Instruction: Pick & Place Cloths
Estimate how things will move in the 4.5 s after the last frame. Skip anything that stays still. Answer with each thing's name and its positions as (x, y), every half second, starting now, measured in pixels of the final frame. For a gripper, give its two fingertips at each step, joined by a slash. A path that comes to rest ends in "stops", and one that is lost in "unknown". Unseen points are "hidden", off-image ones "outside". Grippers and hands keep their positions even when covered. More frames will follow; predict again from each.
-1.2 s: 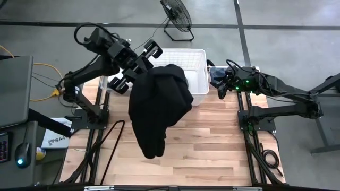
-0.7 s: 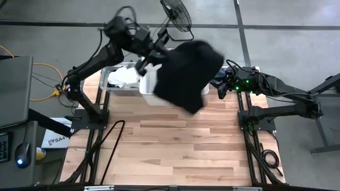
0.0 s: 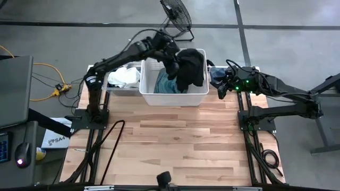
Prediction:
black garment: (190, 69) (186, 73) (181, 77) stops
robot's left gripper: (181, 61)/(182, 62) (177, 69)/(178, 71) (175, 64)/(178, 71) (168, 74)/(170, 83) (149, 90)/(150, 98) (134, 90)/(135, 98) (132, 94)/(133, 101) (135, 99)/(136, 107) stops
robot's right gripper: (210, 82)/(213, 79) (210, 82)/(213, 79) (210, 87)/(213, 83) (219, 95)/(220, 91) (210, 105)/(209, 102) (215, 107)/(213, 103) (215, 107)/(215, 103) (214, 109)/(213, 105) stops

